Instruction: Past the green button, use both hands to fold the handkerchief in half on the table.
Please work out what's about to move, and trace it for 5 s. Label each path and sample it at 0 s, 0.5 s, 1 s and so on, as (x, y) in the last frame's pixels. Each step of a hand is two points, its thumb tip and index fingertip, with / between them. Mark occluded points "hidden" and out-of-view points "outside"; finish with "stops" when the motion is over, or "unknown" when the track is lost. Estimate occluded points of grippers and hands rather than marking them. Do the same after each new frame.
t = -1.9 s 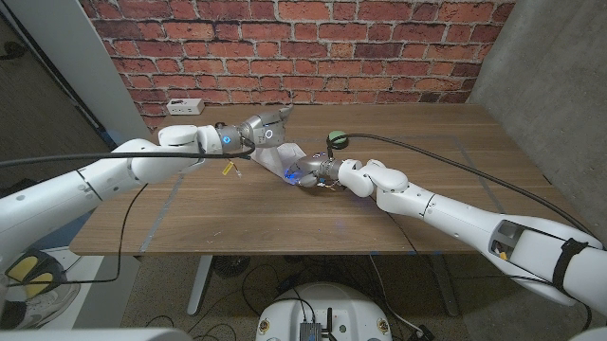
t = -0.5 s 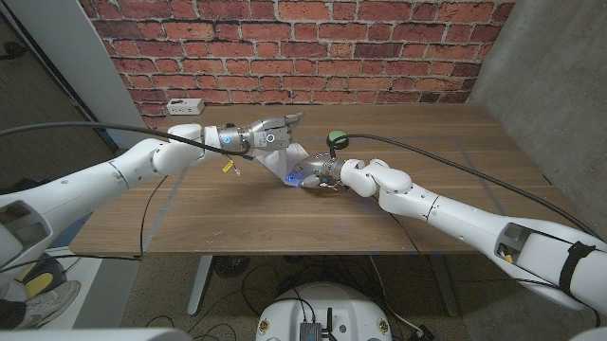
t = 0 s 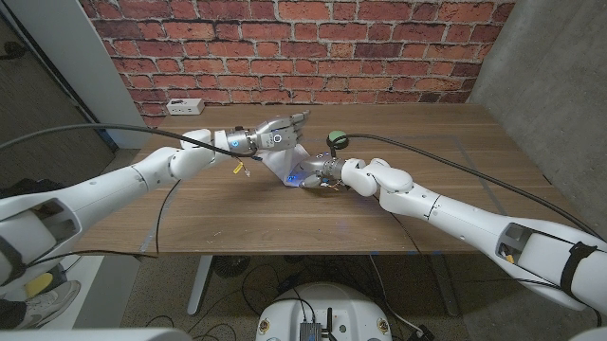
white handkerchief: (286, 161) (288, 162) (293, 162) (296, 162) (298, 161) stops
left robot hand: (297, 132)/(310, 111) (302, 126)/(317, 104) (304, 119)/(319, 94) (305, 113)/(320, 86) (303, 112)/(318, 85) (303, 112)/(318, 85) (309, 115)/(324, 100) (302, 121)/(314, 105) (293, 122)/(300, 103) (288, 119)/(288, 102) (284, 120)/(281, 107)
right robot hand: (300, 185)/(288, 177) (300, 185)/(289, 178) (302, 184)/(291, 177) (306, 183)/(295, 174) (316, 177)/(307, 166) (328, 171)/(323, 158) (345, 164)/(341, 149) (346, 157)/(341, 147) (341, 152)/(337, 143) (336, 149)/(332, 140) (329, 148)/(324, 140)

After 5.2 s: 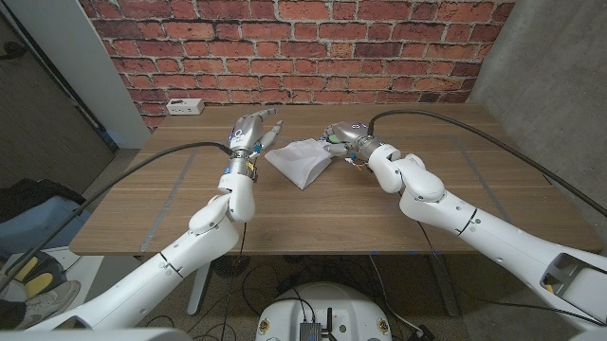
left robot hand: (282, 121)/(278, 110) (273, 128)/(270, 119) (270, 132)/(268, 124) (271, 133)/(269, 124) (270, 133)/(268, 124) (270, 131)/(268, 123) (272, 129)/(270, 121) (275, 128)/(273, 120) (275, 129)/(273, 120) (272, 131)/(271, 122) (270, 134)/(268, 124)
right robot hand: (324, 148)/(321, 139) (315, 149)/(312, 141) (312, 152)/(310, 143) (313, 151)/(313, 141) (313, 152)/(315, 143) (317, 151)/(322, 143) (327, 152)/(333, 145) (339, 154)/(347, 148) (348, 154)/(356, 146) (356, 145)/(364, 138) (363, 138)/(369, 131)

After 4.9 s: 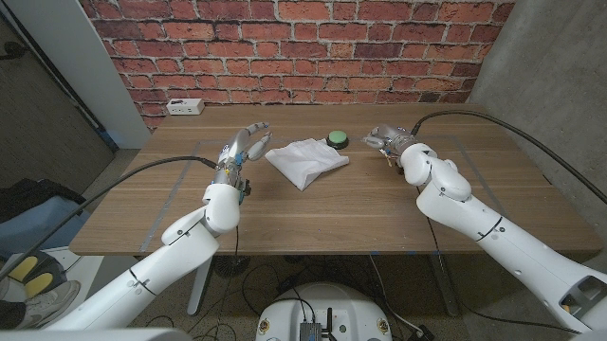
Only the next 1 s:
right robot hand: (362, 139)/(369, 133) (365, 134)/(367, 126) (368, 129)/(366, 120)

